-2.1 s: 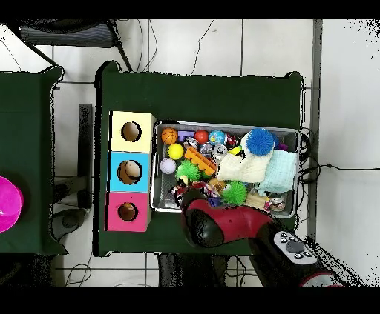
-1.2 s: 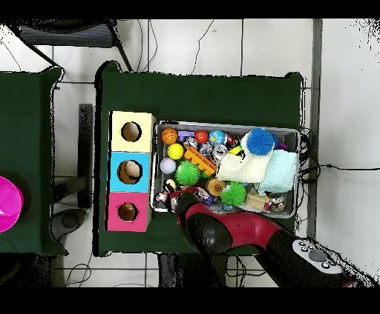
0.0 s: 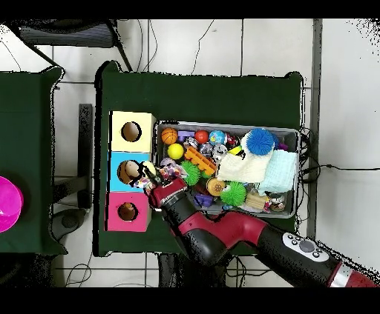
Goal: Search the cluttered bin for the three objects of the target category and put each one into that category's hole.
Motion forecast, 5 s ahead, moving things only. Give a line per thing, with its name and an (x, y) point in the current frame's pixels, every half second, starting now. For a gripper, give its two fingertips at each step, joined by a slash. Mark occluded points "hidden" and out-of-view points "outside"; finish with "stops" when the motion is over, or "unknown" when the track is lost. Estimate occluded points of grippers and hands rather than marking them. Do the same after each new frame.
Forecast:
yellow duck toy: (147, 170) (165, 173) (185, 170) (204, 163) (211, 159) stops
multicolored patterned cloth: (159, 177) (177, 182) (193, 184) (206, 179) (212, 180) (210, 181) (206, 185) (199, 192) stops
gripper: (150, 168)/(151, 167) (167, 171)/(168, 171) (186, 168)/(187, 168) (208, 163)/(209, 163) (212, 159)/(221, 158) (215, 159)/(215, 159) (216, 153)/(216, 153) (219, 145)/(219, 145) (205, 153)/(205, 153) (193, 163)/(204, 162) (192, 164)/(203, 162)

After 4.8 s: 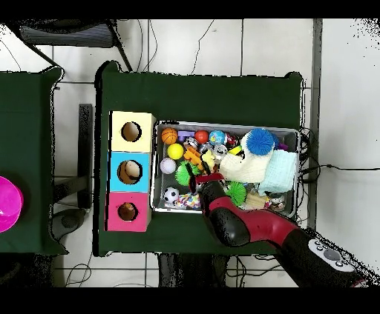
gripper: (192, 164)/(203, 162) (192, 164)/(203, 162) (196, 162)/(207, 160) (203, 157)/(215, 155) (201, 157)/(213, 156) (199, 160)/(210, 159) (197, 162)/(209, 161) (197, 163)/(208, 161) (199, 162)/(210, 160) (204, 161)/(215, 159) (206, 160)/(217, 159)

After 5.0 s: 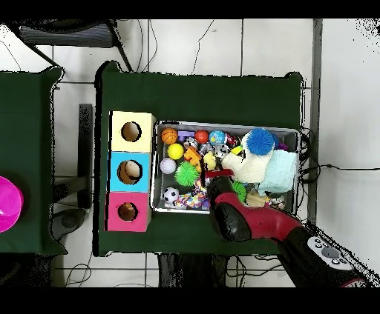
yellow duck toy: (210, 161) (208, 161) (210, 162) (214, 160) (219, 157) (202, 162) (156, 170) (138, 187) (147, 198) (139, 210) (135, 215)
gripper: (205, 160)/(217, 158) (209, 161)/(214, 161) (213, 163)/(213, 163) (218, 159)/(218, 159) (223, 156)/(223, 156) (202, 161)/(202, 161) (156, 168)/(156, 168) (136, 189)/(136, 189) (151, 198)/(151, 198) (141, 213)/(141, 213) (135, 217)/(135, 217)

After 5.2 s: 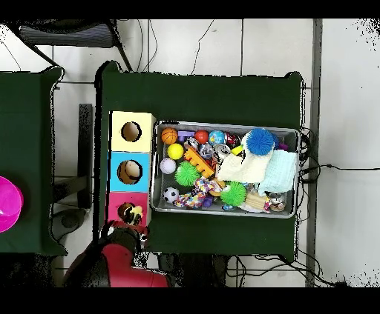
yellow duck toy: (135, 214) (139, 206) (133, 208) (128, 212) (127, 212) (126, 211) hidden hidden hidden hidden hidden
gripper: (140, 213)/(140, 213) (143, 205)/(143, 205) (134, 208)/(134, 208) (130, 212)/(130, 212) (125, 212)/(136, 214) (125, 221)/(137, 223) (135, 214)/(148, 218) (171, 196)/(183, 201) (186, 188)/(198, 192) (196, 178)/(207, 183) (207, 167)/(217, 172)

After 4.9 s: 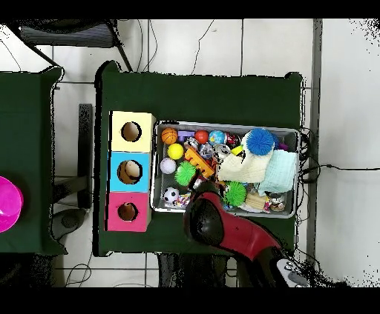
long orange building block: (199, 162) (199, 162) (199, 162) (199, 162) (199, 162) (199, 162) (199, 162) (199, 162) (198, 163) (196, 165) (194, 174)
gripper: (204, 170)/(215, 175) (210, 160)/(221, 164) (216, 153)/(227, 157) (225, 152)/(235, 156) (226, 153)/(236, 156) (226, 153)/(236, 156) (225, 154)/(235, 157) (224, 155)/(234, 158) (219, 158)/(228, 161) (198, 169)/(207, 171) (171, 183)/(180, 185)

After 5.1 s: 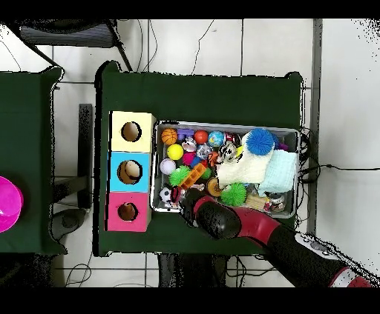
long orange building block: (194, 176) (194, 183) (205, 179) (211, 176) (214, 190) (208, 200) (205, 200) (206, 199) hidden hidden hidden
gripper: (170, 184)/(180, 185) (169, 185)/(180, 185) (182, 173)/(193, 173) (189, 169)/(201, 169) (194, 177)/(206, 178) (191, 202)/(203, 202) (211, 203)/(223, 205) (226, 190)/(238, 193) (229, 174)/(241, 178) (212, 163)/(224, 166) (203, 158)/(215, 161)

